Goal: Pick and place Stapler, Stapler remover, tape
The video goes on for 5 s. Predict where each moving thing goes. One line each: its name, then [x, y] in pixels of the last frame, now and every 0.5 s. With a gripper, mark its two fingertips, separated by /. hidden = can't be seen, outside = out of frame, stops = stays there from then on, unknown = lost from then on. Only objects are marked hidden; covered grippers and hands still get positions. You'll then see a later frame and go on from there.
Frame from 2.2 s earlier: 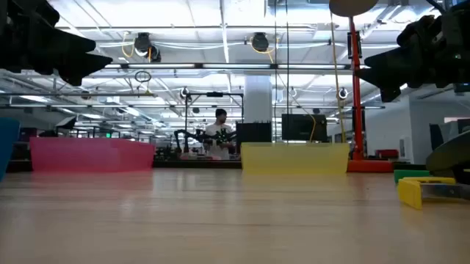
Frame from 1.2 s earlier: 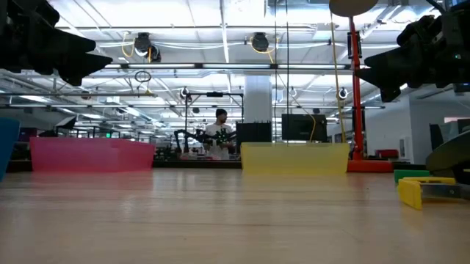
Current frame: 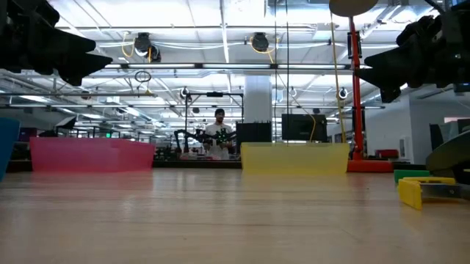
robot's left gripper: [111, 60]/[96, 45] [112, 51]/[97, 30] [110, 29]/outside [110, 30]/outside [111, 37]/[95, 6] [111, 47]/[96, 17] stops
robot's right gripper: [362, 64]/[356, 75] [366, 19]/[359, 36] outside/[369, 9] outside [383, 24]/[382, 45] outside outside outside outside outside outside

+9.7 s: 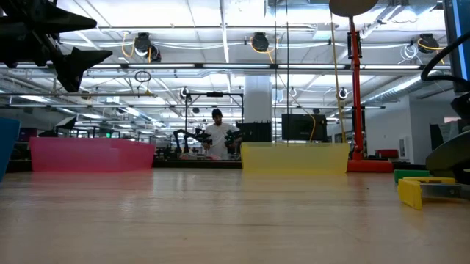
mint green stapler: hidden hidden [467, 116] [408, 73] [307, 48] [251, 60] [245, 72] [259, 88] [284, 109] [287, 105] [295, 125]
robot's left gripper: [111, 53]/[97, 24] [111, 53]/[97, 24] [111, 52]/[97, 21] [110, 27]/outside [112, 42]/[105, 11] [118, 44]/[113, 14] [149, 18]/outside [190, 6]/outside [224, 31]/[238, 19] [241, 64]/[252, 51] [255, 85]/[265, 77]
robot's right gripper: outside outside outside [428, 63]/[437, 76] [280, 47]/[285, 61] [240, 67]/[245, 79] [241, 89]/[247, 94] [263, 107]/[265, 110] [290, 122]/[293, 126] [293, 120]/[296, 126] [303, 139]/[306, 144]

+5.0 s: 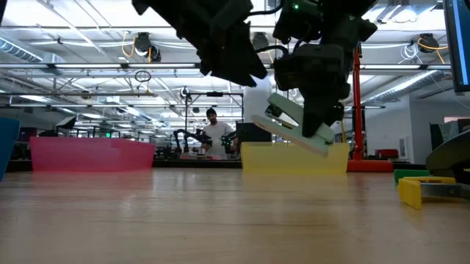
mint green stapler: [295, 125] [286, 115] [279, 110] [275, 107] [272, 105] [271, 103] [270, 102] [234, 111] [154, 80] [118, 104] [102, 137]
robot's left gripper: [255, 85]/[265, 77] [260, 83]/[270, 72] [264, 91]/[272, 75] [259, 98]/[266, 82] [263, 95]/[272, 77] [269, 88]/[276, 70] [269, 84]/[272, 72] [242, 99]/[246, 89] [154, 64]/[161, 65] [106, 87]/[115, 90] [102, 120]/[112, 121]
robot's right gripper: [303, 139]/[306, 144] [292, 129]/[294, 135] [285, 123]/[287, 130] [279, 120]/[280, 127] [275, 116]/[277, 124] [275, 116]/[277, 123] [275, 114]/[277, 123] [279, 113]/[284, 132] [274, 113]/[280, 131] [270, 113]/[276, 130] [267, 112]/[274, 129]

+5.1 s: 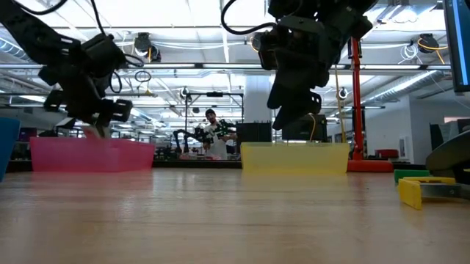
mint green stapler: [101, 142] [99, 153] hidden hidden hidden hidden hidden hidden hidden hidden hidden
robot's left gripper: [100, 123]/[109, 124] [97, 134]/[107, 135] [103, 138]/[114, 140] [135, 103]/[144, 100] [146, 97]/[153, 92] stops
robot's right gripper: [266, 112]/[274, 129] [262, 114]/[272, 130] [258, 110]/[267, 127] [312, 112]/[322, 131] [411, 79]/[439, 93] [426, 76]/[462, 88] [427, 80]/[465, 89] [416, 81]/[456, 91] [424, 81]/[469, 88] [411, 116]/[464, 130] [427, 121]/outside

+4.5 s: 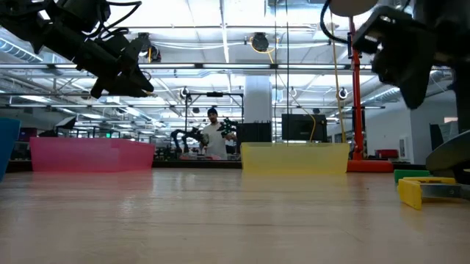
black stapler: [461, 167] [464, 168] [466, 169] [466, 169] [466, 169] [466, 169] [427, 149] [377, 124] [328, 98] [306, 90] [292, 86]
robot's left gripper: [149, 95]/[156, 90] [149, 95]/[156, 90] [149, 95]/[156, 90] [149, 95]/[156, 90] [149, 95]/[155, 90] [149, 94]/[156, 90] [150, 93]/[157, 88] [158, 84]/[163, 77] [170, 47]/[171, 36] [191, 30]/[193, 19] [228, 24]/[232, 14]
robot's right gripper: [411, 116]/[464, 130] [427, 121]/outside [458, 100]/outside [453, 111]/outside [448, 133]/outside [449, 164]/outside [443, 170]/outside [385, 103]/[412, 115] [312, 83]/[324, 98] [281, 61]/[287, 72] [273, 83]/[277, 87]

